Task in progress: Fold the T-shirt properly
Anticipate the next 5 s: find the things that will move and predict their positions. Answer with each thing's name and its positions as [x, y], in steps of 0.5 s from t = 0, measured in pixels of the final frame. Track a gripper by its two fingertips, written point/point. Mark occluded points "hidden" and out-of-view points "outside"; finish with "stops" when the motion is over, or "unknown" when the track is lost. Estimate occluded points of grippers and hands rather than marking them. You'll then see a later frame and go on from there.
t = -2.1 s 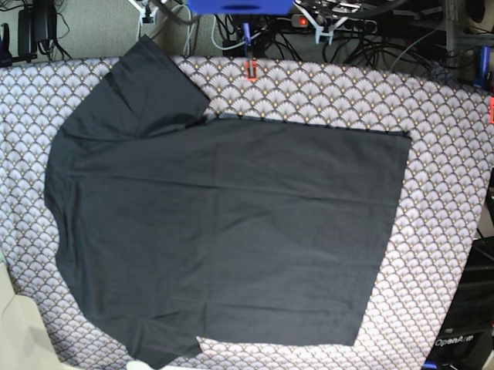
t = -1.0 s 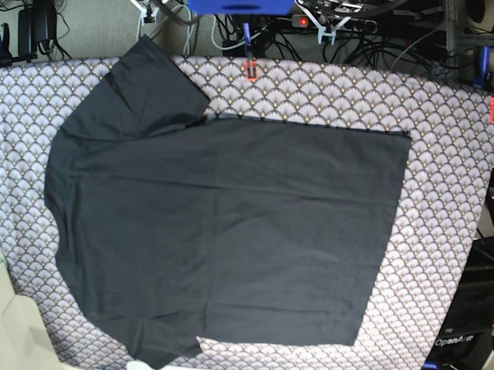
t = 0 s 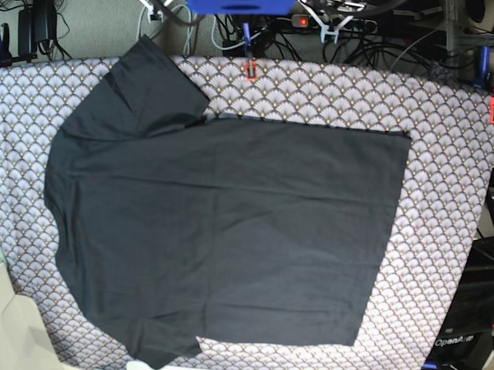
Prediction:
robot's left gripper: [321, 7]/[321, 7] outside outside [411, 0]/[411, 0] [408, 114]/[408, 114] [413, 145]/[405, 144] [415, 153]/[391, 150] [409, 149]/[387, 150] [405, 144]/[384, 147] [394, 147]/[392, 148] [393, 146]/[392, 146]
robot's right gripper: outside outside outside [74, 11]/[73, 11] [83, 58]/[82, 59] [121, 122]/[110, 125] [64, 131]/[43, 131] [63, 120]/[43, 121] [64, 121]/[44, 122] [63, 120]/[43, 122] [38, 104]/[22, 102]

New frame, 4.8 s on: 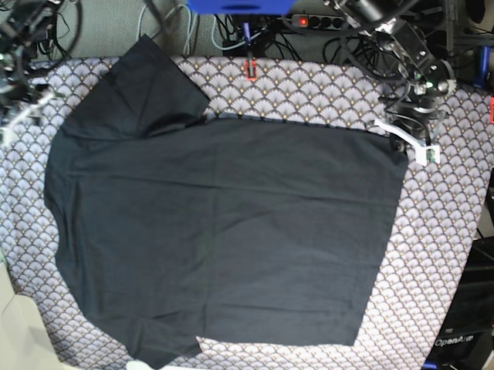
dark grey T-shirt: [214, 217] [214, 217] [214, 217] [214, 217] [214, 217] [214, 217] [214, 217] [214, 217] [214, 220] [214, 230] [214, 249]
robot's left gripper: [394, 147]/[392, 147] [394, 145]/[393, 146] [395, 146]/[393, 146] [396, 147]/[395, 147] [396, 150]/[395, 150] [396, 150]/[395, 150] [396, 150]/[395, 150] [397, 149]/[395, 149] [397, 151]/[395, 151] [406, 175]/[405, 175] [411, 214]/[409, 214]
robot's right gripper: [38, 120]/[21, 119] [63, 104]/[47, 103] [73, 106]/[51, 105] [89, 117]/[71, 114] [106, 93]/[89, 90] [117, 81]/[101, 77] [125, 78]/[109, 75] [133, 72]/[132, 72] [107, 82]/[106, 82] [115, 148]/[114, 149] [93, 203]/[92, 203]

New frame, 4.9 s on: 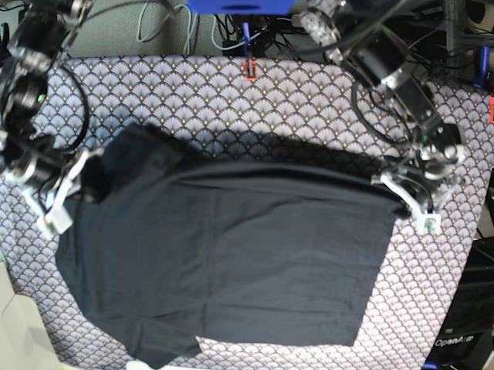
dark grey T-shirt: [214, 247] [213, 258] [212, 264] [212, 266] [212, 268] stops
robot's left gripper: [407, 206]/[406, 206] [389, 227]/[388, 227] [401, 242]/[400, 242] [389, 272]/[387, 272] [385, 277]/[384, 277] [385, 275]/[383, 275] [407, 267]/[391, 267] [385, 242]/[385, 242] [382, 232]/[382, 232] [414, 201]/[414, 201] [422, 187]/[422, 187]
robot's right gripper: [99, 196]/[98, 197] [114, 232]/[113, 233] [130, 263]/[129, 264] [120, 293]/[119, 293] [113, 287]/[112, 287] [124, 297]/[120, 298] [124, 287]/[111, 291] [134, 233]/[132, 234] [138, 219]/[136, 220] [186, 321]/[184, 322] [118, 258]/[116, 259]

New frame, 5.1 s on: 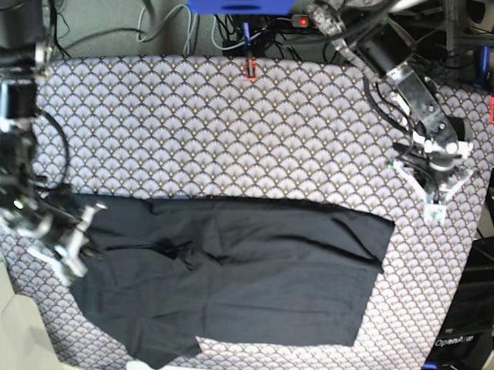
robot's left gripper: [422, 192]/[421, 192] [415, 227]/[398, 225] [386, 237]/[371, 238] [397, 239]/[381, 242] [401, 235]/[387, 239] [393, 234]/[378, 237] [387, 226]/[376, 229] [380, 227]/[379, 228] [383, 226]/[382, 227] [386, 226]/[385, 226] [391, 224]/[390, 224]
robot's right gripper: [95, 249]/[93, 250] [65, 218]/[48, 223] [74, 215]/[55, 220] [74, 217]/[55, 221] [74, 216]/[55, 221] [75, 216]/[55, 220] [75, 215]/[56, 220] [70, 220]/[51, 224] [69, 210]/[51, 211] [63, 197]/[61, 197] [50, 196]/[49, 196]

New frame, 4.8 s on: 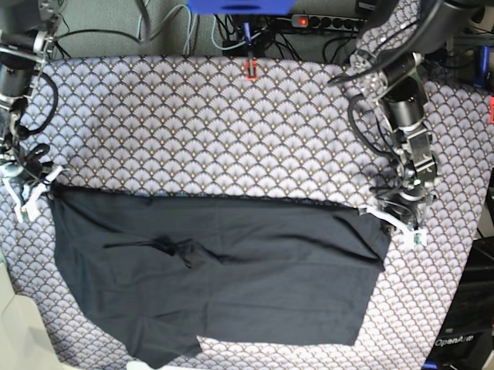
dark grey T-shirt: [214, 268] [220, 257] [224, 239] [228, 217] [230, 194] [231, 182] [232, 177] stops
robot's left gripper: [390, 224]/[388, 225] [397, 210]/[396, 210] [405, 186]/[404, 186] [413, 161]/[411, 161] [418, 137]/[416, 137] [429, 125]/[427, 124] [431, 124]/[422, 123] [434, 123]/[421, 122] [455, 118]/[442, 118] [484, 157]/[470, 159] [488, 148]/[475, 150]
robot's right gripper: [58, 196]/[57, 196] [52, 182]/[51, 182] [59, 165]/[57, 166] [50, 129]/[48, 129] [50, 97]/[48, 97] [45, 88]/[43, 88] [50, 86]/[38, 87] [46, 80]/[34, 82] [27, 76]/[15, 77] outside [53, 172]/[51, 173]

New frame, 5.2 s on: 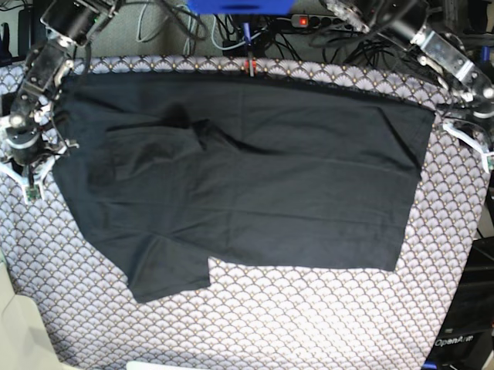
robot's left gripper: [482, 149]/[469, 151] [469, 170]/[457, 171] [462, 166]/[449, 167] [464, 183]/[451, 185] [433, 233]/[420, 232] [440, 243]/[427, 242] [446, 246]/[432, 245] [441, 247]/[428, 246] [428, 255]/[405, 258] [430, 255]/[407, 259] [425, 263]/[403, 269]
robot's right gripper: [44, 183]/[42, 183] [45, 177]/[43, 177] [59, 214]/[58, 215] [91, 242]/[69, 248] [109, 254]/[88, 258] [99, 251]/[81, 251] [101, 241]/[83, 241] [96, 233]/[92, 233] [97, 233]/[91, 233] [98, 233]/[96, 233] [99, 233]/[97, 233]

